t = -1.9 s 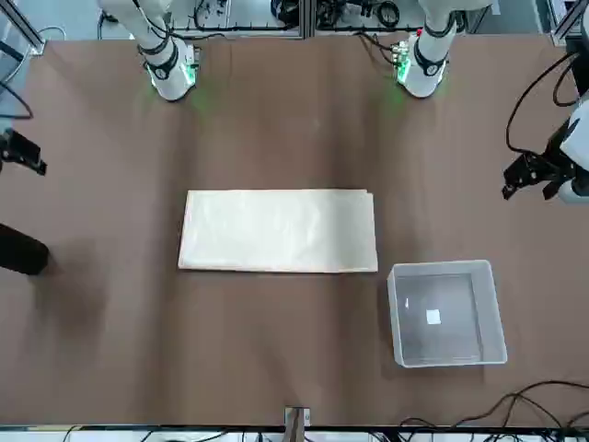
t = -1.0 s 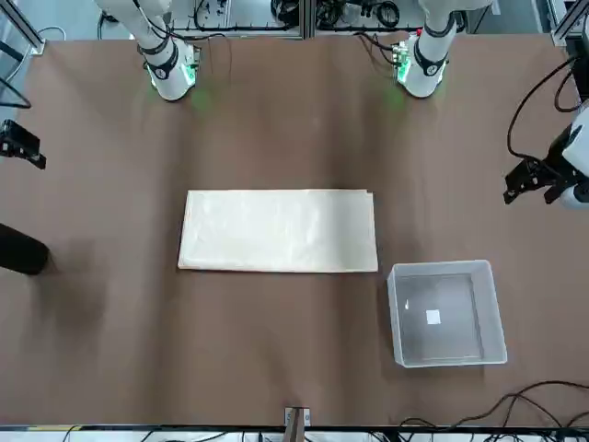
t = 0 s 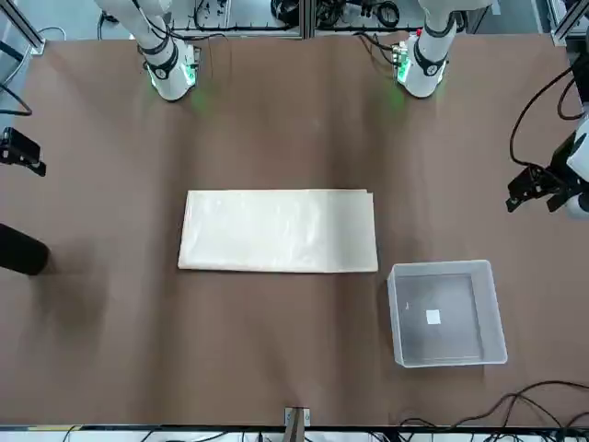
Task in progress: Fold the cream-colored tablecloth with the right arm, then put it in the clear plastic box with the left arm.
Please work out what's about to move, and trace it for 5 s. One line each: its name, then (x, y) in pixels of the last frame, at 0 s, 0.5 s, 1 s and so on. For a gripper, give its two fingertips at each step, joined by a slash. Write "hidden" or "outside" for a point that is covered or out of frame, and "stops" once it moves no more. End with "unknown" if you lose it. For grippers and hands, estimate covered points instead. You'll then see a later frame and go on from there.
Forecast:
left gripper: (46, 166)/(43, 175) (45, 172)/(43, 182) (76, 190)/(75, 199) (108, 207)/(108, 215) (125, 216)/(125, 224) (142, 226)/(142, 233) (158, 216)/(158, 224) (167, 218)/(167, 226) (177, 220)/(177, 227) (187, 228)/(187, 235) (193, 231)/(193, 238)

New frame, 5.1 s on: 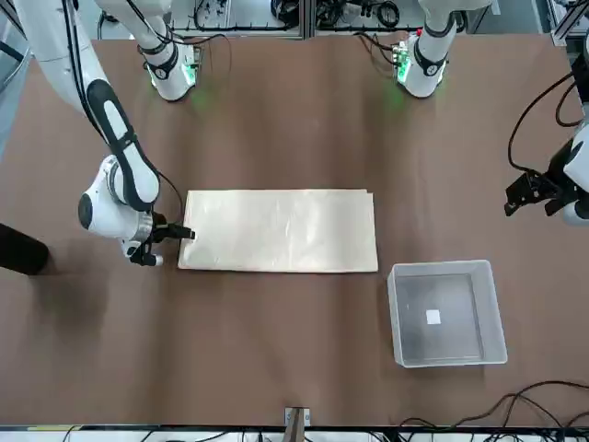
left gripper: (194, 232)/(194, 239) (197, 233)/(197, 239) (199, 230)/(199, 236) (198, 230)/(198, 235) (198, 230)/(198, 235) (197, 230)/(197, 235) (199, 231)/(199, 235) (201, 231)/(201, 235) (201, 225)/(201, 229) (197, 217)/(197, 221) (192, 206)/(192, 210)

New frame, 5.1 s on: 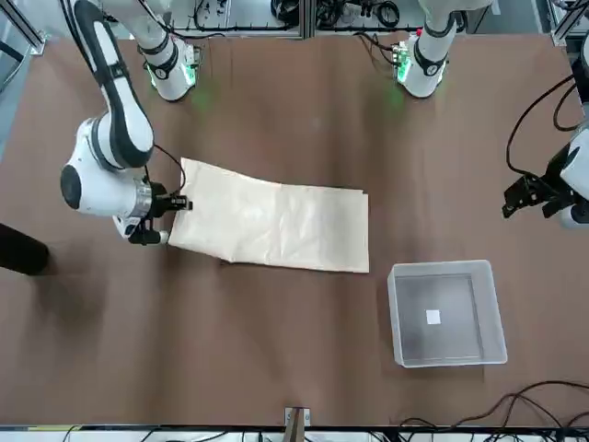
cream-colored tablecloth: (271, 221) (272, 219) (273, 216) (275, 214) (276, 212) (274, 211) (274, 209) (279, 210) (288, 215) (295, 217) (301, 217)
left gripper: (191, 203)/(191, 208) (196, 198)/(196, 202) (201, 192)/(201, 197) (210, 184)/(210, 189) (218, 175)/(218, 181) (214, 173)/(214, 179) (214, 170)/(214, 176) (226, 172)/(225, 177) (242, 182)/(241, 188) (256, 185)/(255, 191) (270, 185)/(269, 191)

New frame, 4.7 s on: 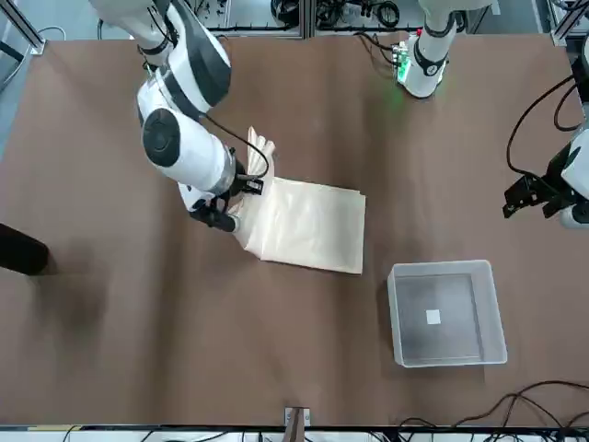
cream-colored tablecloth: (298, 217) (303, 216) (307, 215) (311, 216) (312, 218) (313, 218) (313, 219) stops
left gripper: (262, 187)/(261, 192) (275, 184)/(274, 190) (288, 180)/(286, 185) (299, 182)/(297, 187) (305, 188)/(304, 194) (310, 187)/(308, 192) (315, 188)/(313, 193) (323, 192)/(321, 198) (329, 197)/(327, 203) (333, 201)/(331, 207) (336, 206)/(334, 211)

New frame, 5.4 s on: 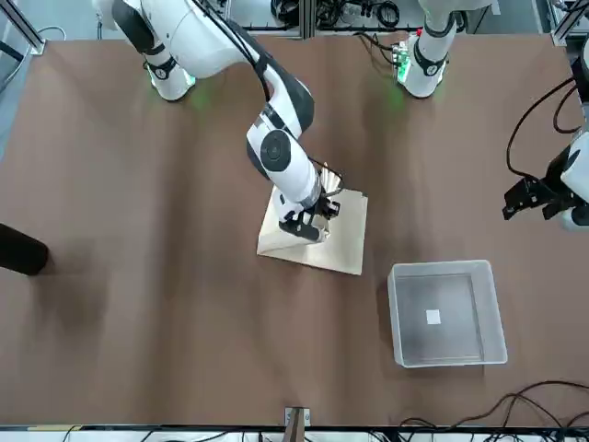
left gripper: (339, 209)/(337, 215) (341, 208)/(340, 213) (345, 205)/(343, 211) (347, 203)/(345, 208) (349, 202)/(346, 211) (351, 200)/(345, 214) (355, 204)/(349, 217) (325, 222)/(322, 234) (265, 246)/(262, 257) (202, 252)/(200, 264) (149, 252)/(147, 266)
right gripper: (503, 210)/(507, 219) (503, 210)/(507, 219) (503, 210)/(507, 219) (503, 210)/(507, 219) (503, 210)/(507, 219) (503, 211)/(506, 220) (482, 207)/(485, 216) (416, 197)/(417, 207) (367, 214)/(367, 223) (352, 231)/(354, 240) (346, 237)/(349, 247)

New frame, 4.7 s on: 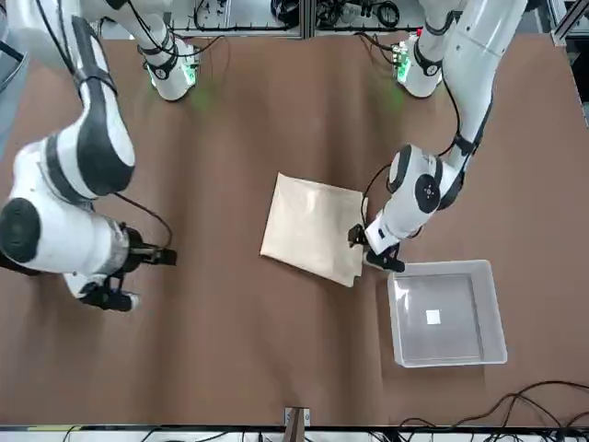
cream-colored tablecloth: (315, 228) (315, 228) (315, 228) (315, 228) (316, 229) (329, 227) (332, 218) (325, 206) (321, 201) (336, 198) (335, 188)
left gripper: (177, 252)/(175, 265) (130, 252)/(128, 266) (89, 240)/(85, 251) (57, 210)/(53, 221) (56, 181)/(51, 192) (66, 169)/(62, 180) (71, 168)/(68, 179) (71, 168)/(68, 180) (75, 168)/(72, 180) stops
right gripper: (349, 237)/(352, 247) (344, 237)/(347, 247) (343, 237)/(345, 248) (347, 243)/(349, 250) (350, 244)/(352, 249) (359, 232)/(361, 236) (365, 211)/(365, 216) (364, 191)/(363, 195) (360, 184)/(359, 189) (371, 181)/(369, 186) (358, 171)/(357, 177)

